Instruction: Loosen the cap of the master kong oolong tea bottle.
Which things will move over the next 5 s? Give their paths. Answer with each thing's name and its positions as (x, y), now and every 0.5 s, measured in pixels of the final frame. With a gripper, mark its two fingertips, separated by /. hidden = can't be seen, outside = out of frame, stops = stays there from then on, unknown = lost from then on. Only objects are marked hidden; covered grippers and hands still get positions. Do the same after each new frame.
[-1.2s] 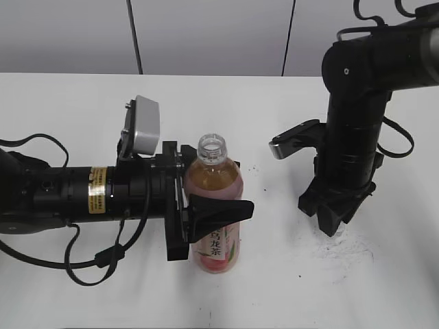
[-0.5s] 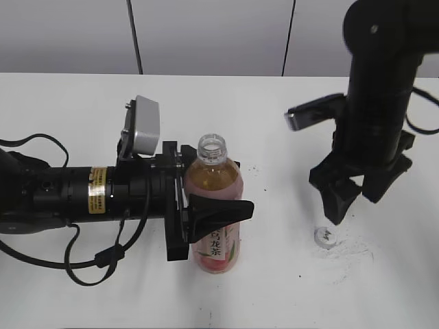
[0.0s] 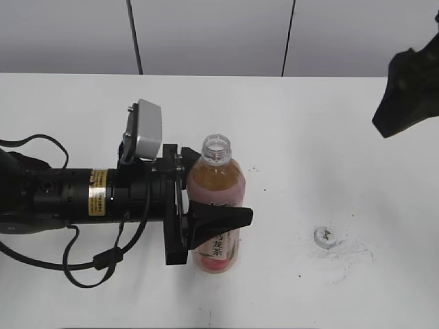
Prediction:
robot's left gripper: (241, 181)/(249, 212) (241, 163)/(251, 204) (235, 99)/(249, 141) (195, 65)/(217, 108) (111, 51)/(146, 70) (7, 139)/(50, 138) outside/(0, 196) outside stops
robot's right gripper: (388, 128)/(428, 108) (395, 123)/(436, 103) (395, 123)/(436, 103) (403, 121)/outside (404, 121)/outside (422, 110)/outside outside outside stops

